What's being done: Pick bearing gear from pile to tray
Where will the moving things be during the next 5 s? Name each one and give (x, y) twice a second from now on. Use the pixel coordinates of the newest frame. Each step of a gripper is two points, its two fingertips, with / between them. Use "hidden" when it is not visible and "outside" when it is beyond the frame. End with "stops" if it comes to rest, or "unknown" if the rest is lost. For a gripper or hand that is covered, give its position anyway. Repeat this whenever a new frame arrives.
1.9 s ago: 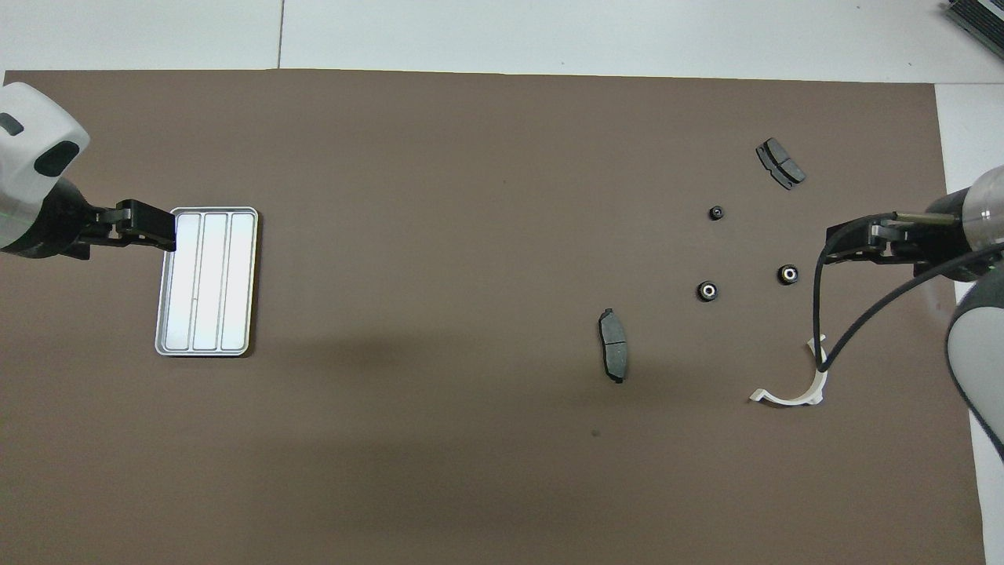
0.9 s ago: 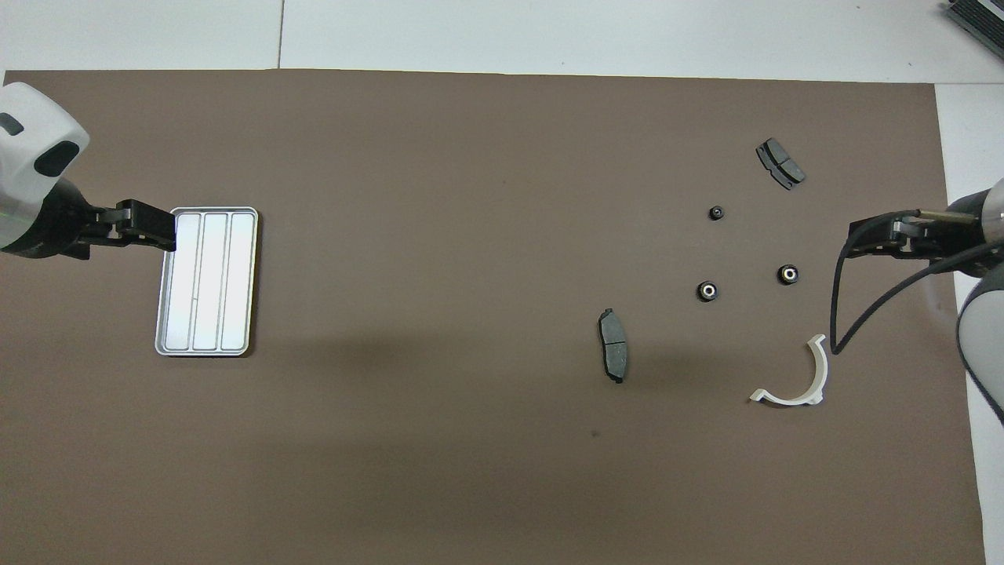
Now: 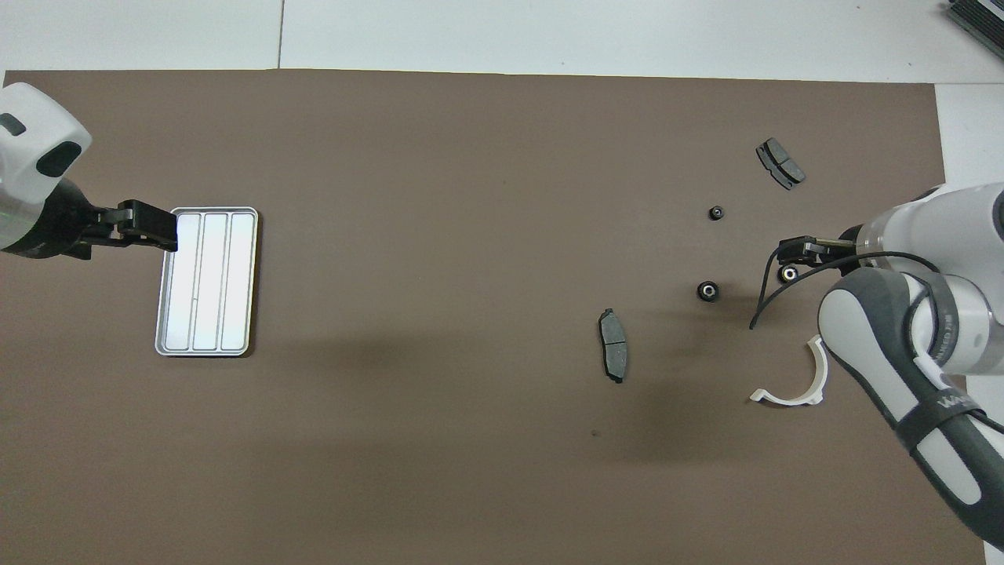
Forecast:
black bearing gear: (788, 275) (788, 275) (788, 275) (788, 275) (788, 275) hidden hidden hidden hidden (464, 279) (464, 279)
robot's left gripper: (168, 240)/(86, 248) (171, 240)/(88, 248) (169, 243)/(86, 244) (167, 240)/(84, 239) (175, 243)/(95, 242) (173, 244)/(92, 242) (179, 243)/(98, 243) (182, 247)/(102, 247) (189, 245)/(110, 247) (223, 233)/(146, 239) (346, 221)/(280, 230)
robot's right gripper: (841, 268)/(783, 258) (820, 273)/(766, 264) (818, 279)/(765, 269) (806, 277)/(774, 271) (805, 278)/(774, 272) (787, 267)/(768, 264) (672, 269)/(652, 263) (547, 281)/(529, 273) (476, 277)/(458, 269) (503, 282)/(454, 261) (606, 256)/(553, 236)

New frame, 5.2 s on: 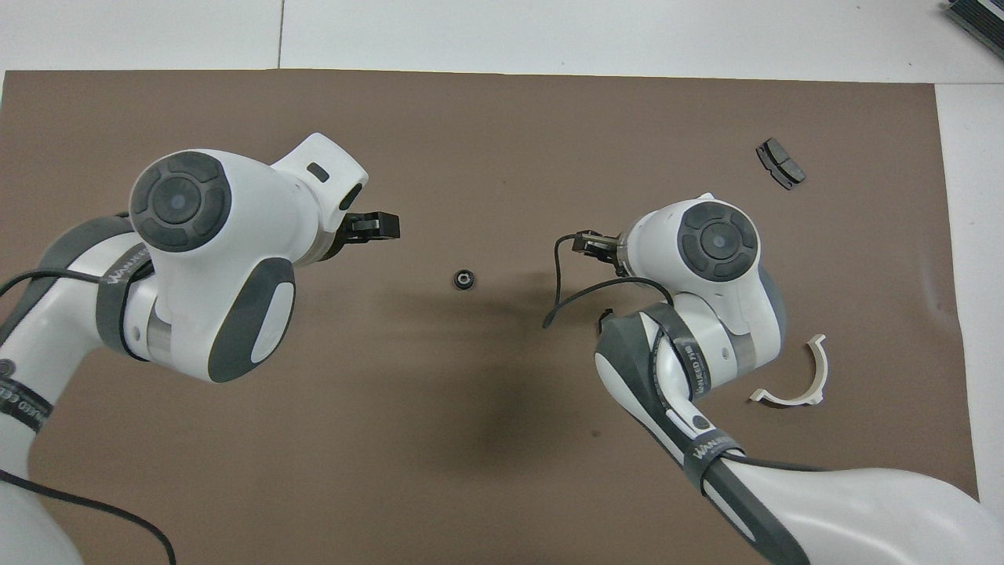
robot's left gripper: (377, 227)/(313, 233) (463, 256)/(404, 259) (478, 262)/(422, 261) (484, 267)/(430, 264) (486, 268)/(432, 263) (487, 274)/(440, 269) (483, 283)/(447, 278) (474, 281)/(454, 278) (463, 269)/(443, 267) (312, 197)/(290, 202) (202, 223)/(179, 227)
robot's right gripper: (637, 263)/(583, 246) (724, 278)/(669, 271) (739, 289)/(689, 286) (718, 293)/(696, 292) (717, 290)/(698, 289) (706, 263)/(687, 260) (697, 256)/(677, 253) (689, 248)/(668, 246) (686, 238)/(665, 235) (593, 258)/(572, 253) (482, 290)/(463, 285)

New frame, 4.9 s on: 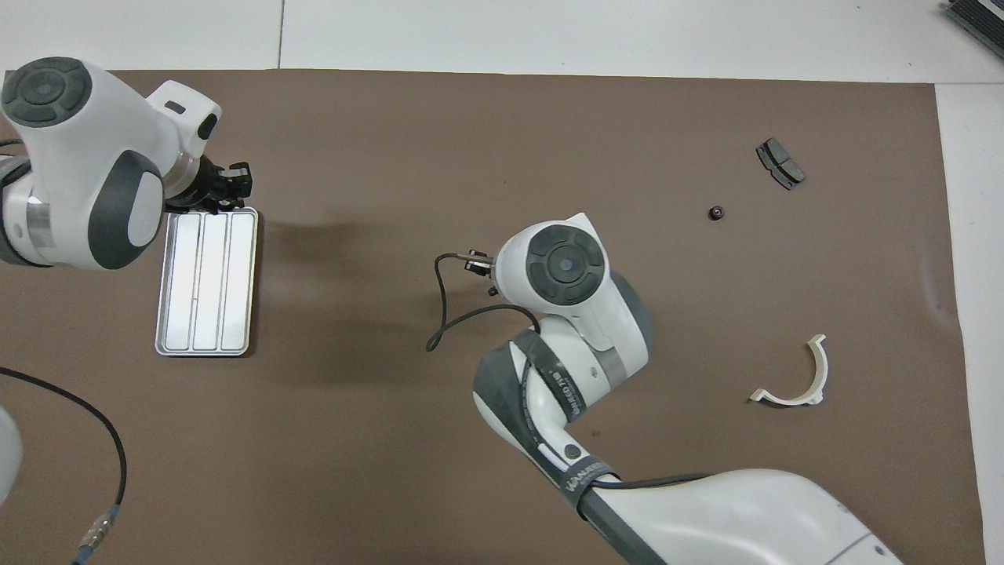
robot's left gripper: (214, 212)/(192, 217) (204, 249)/(183, 253) (192, 253)/(164, 257) (219, 228)/(171, 238) (355, 213)/(310, 224) (470, 234)/(424, 236) (481, 263)/(437, 253) (480, 282)/(449, 273) (478, 295)/(455, 288) (473, 298)/(454, 292) (390, 240)/(369, 238)
robot's right gripper: (496, 285)/(476, 279) (475, 290)/(449, 283) (524, 257)/(472, 240) (617, 211)/(562, 196) (704, 199)/(649, 190) (743, 206)/(691, 202) (726, 215)/(695, 212) (728, 208)/(715, 207) (715, 195)/(701, 193) (640, 209)/(626, 206) (585, 225)/(571, 222)

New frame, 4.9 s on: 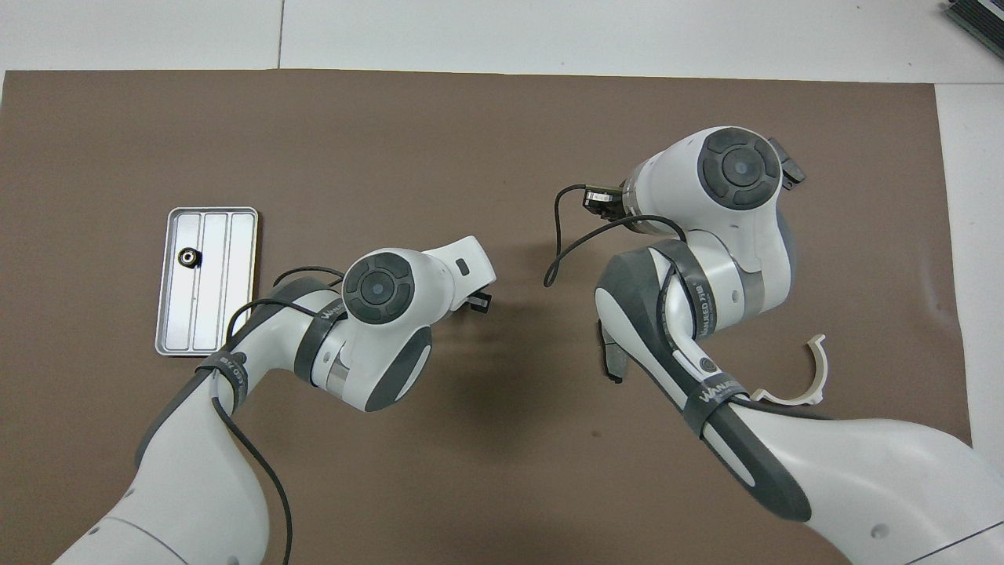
robot's left gripper: (425, 258)/(405, 254) (265, 233)/(244, 233) (205, 275)/(184, 273) (218, 291)/(173, 284) (272, 264)/(222, 260) (403, 251)/(354, 246) (463, 289)/(424, 279) (471, 294)/(436, 284) (469, 292)/(440, 284) (460, 288)/(445, 285) (442, 276)/(428, 273)
robot's right gripper: (600, 221)/(586, 217) (512, 262)/(498, 258) (469, 290)/(454, 286) (490, 300)/(438, 288) (600, 238)/(543, 223) (776, 206)/(712, 190) (876, 220)/(802, 203) (893, 245)/(815, 229) (889, 267)/(810, 253) (895, 276)/(815, 261) (900, 277)/(819, 262)

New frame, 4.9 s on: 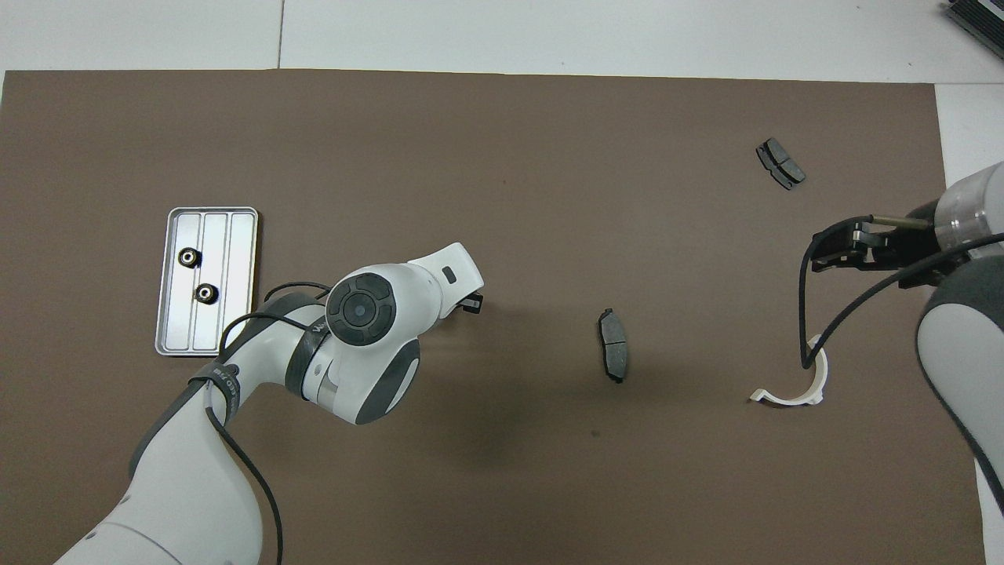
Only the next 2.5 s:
robot's left gripper: (456, 286)/(442, 283) (334, 239)/(320, 238) (229, 248)/(214, 246) (230, 245)/(181, 238) (192, 224)/(127, 218) (127, 245)/(46, 242)

